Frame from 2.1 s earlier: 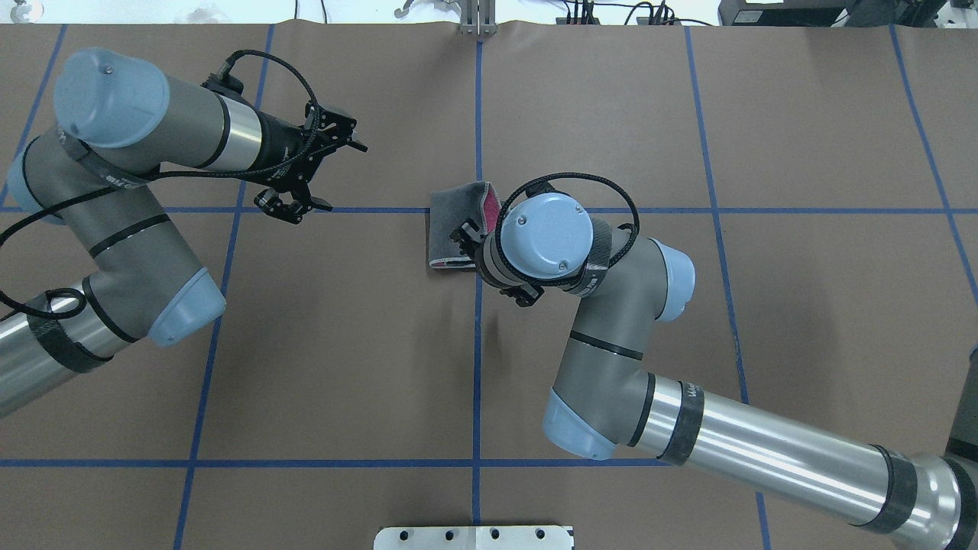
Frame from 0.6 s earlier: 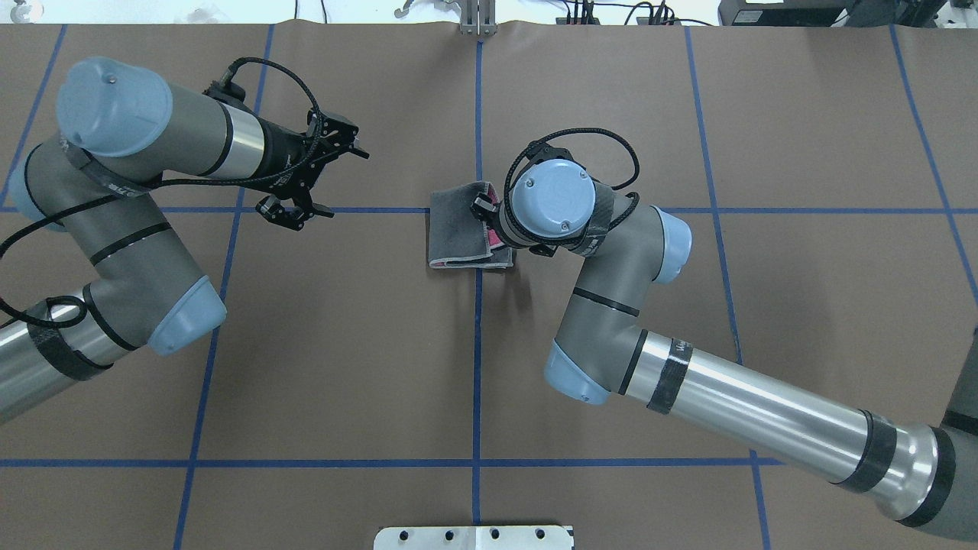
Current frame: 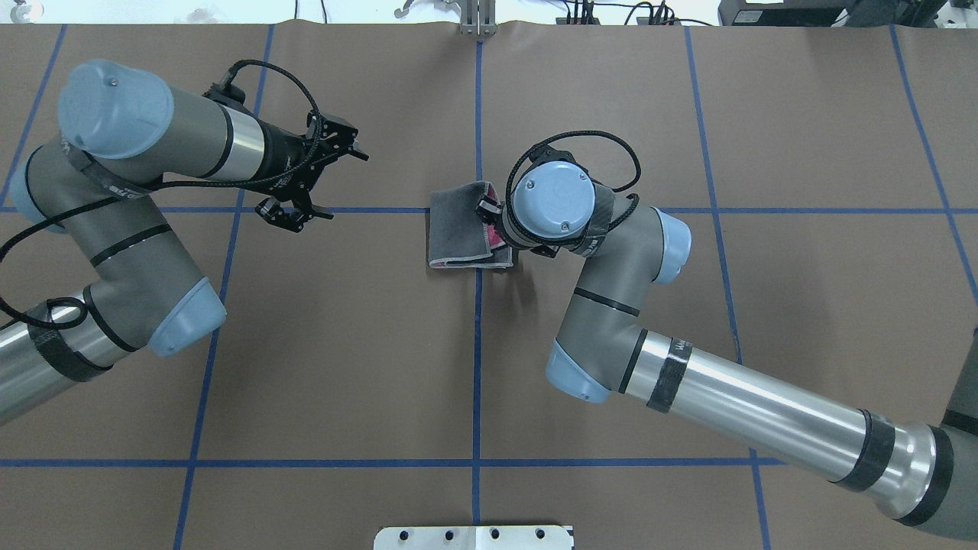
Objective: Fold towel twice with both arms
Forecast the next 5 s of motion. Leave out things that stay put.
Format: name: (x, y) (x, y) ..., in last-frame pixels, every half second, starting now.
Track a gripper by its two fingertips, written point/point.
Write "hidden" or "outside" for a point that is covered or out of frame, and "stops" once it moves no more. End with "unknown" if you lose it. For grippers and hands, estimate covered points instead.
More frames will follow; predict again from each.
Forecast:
robot's right gripper: (498, 228)/(519, 241) (507, 234)/(508, 235) (503, 232)/(504, 232) (507, 235)/(508, 236) (507, 237)/(512, 240) (508, 239)/(508, 239) (507, 244)/(508, 245) (506, 258)/(506, 258) (496, 249)/(519, 263) (473, 249)/(513, 287) (476, 252)/(495, 288)

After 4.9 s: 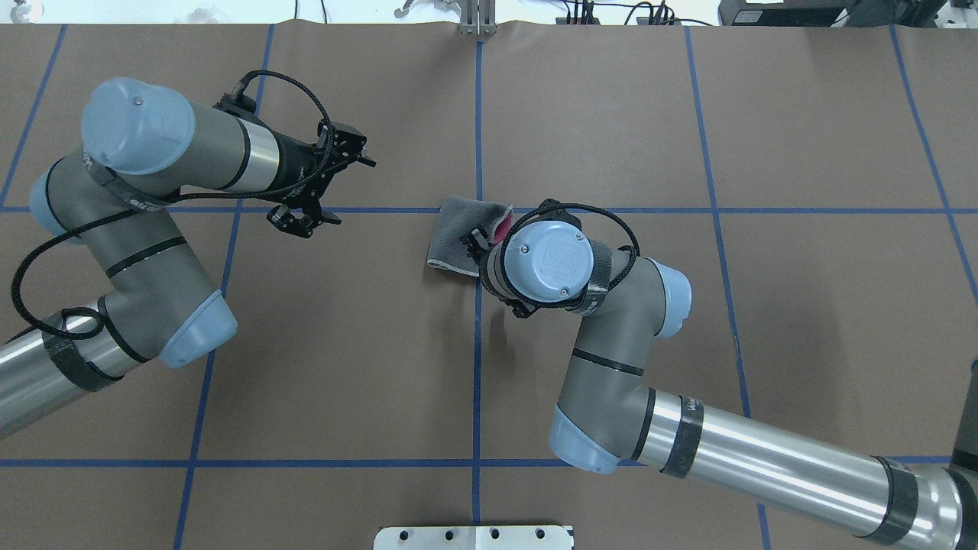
robot's right gripper: (475, 251)/(499, 291) (472, 249)/(486, 281) (472, 253)/(483, 278) (475, 266)/(477, 269) (473, 269)/(474, 269) (473, 270)/(475, 276) (470, 266)/(478, 282) (471, 268)/(478, 282) (476, 274)/(481, 284) (477, 280)/(477, 280) (475, 279)/(475, 279)

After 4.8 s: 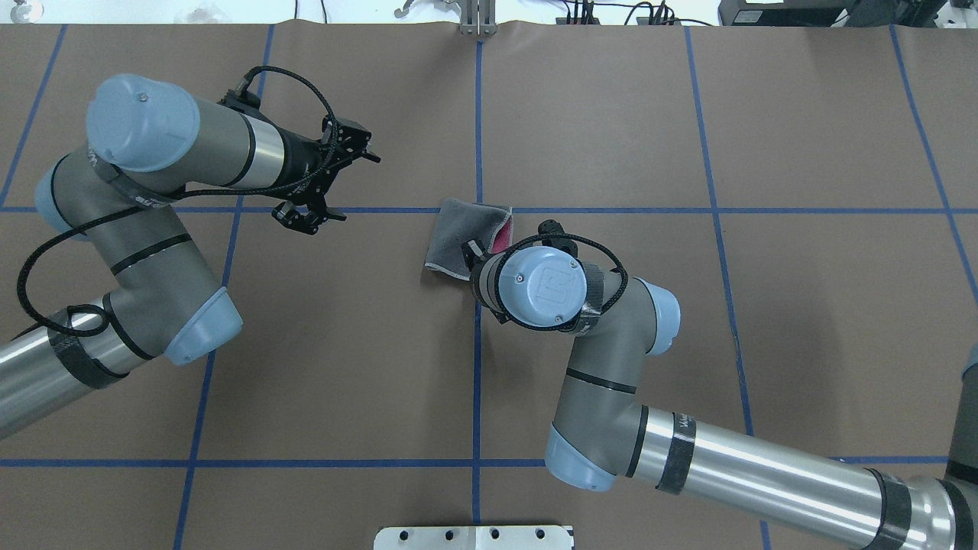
robot's right gripper: (476, 279)/(476, 279) (475, 278)/(475, 279) (472, 273)/(478, 284) (473, 274)/(478, 283) (475, 278)/(475, 278) (479, 270)/(479, 270) (495, 262)/(495, 262) (506, 258)/(506, 259) (518, 261)/(518, 261) (520, 257)/(525, 265) (527, 237)/(555, 280)

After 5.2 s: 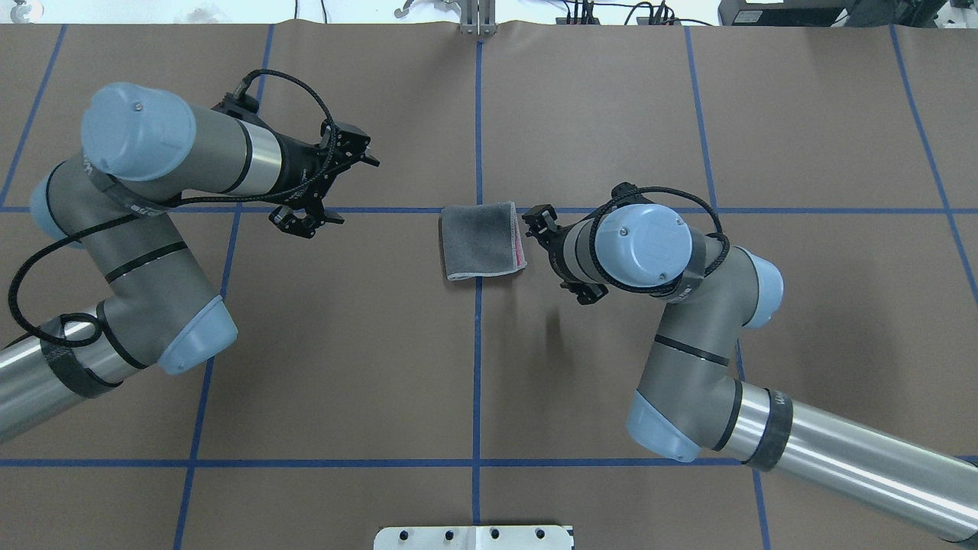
robot's left gripper: (332, 219)/(366, 168) (227, 247)/(275, 215) (61, 247)/(121, 244) outside outside outside outside stops
robot's right gripper: (544, 234)/(578, 279) (621, 230)/(666, 265) (743, 212)/(798, 232) (899, 214)/(958, 220) outside stops

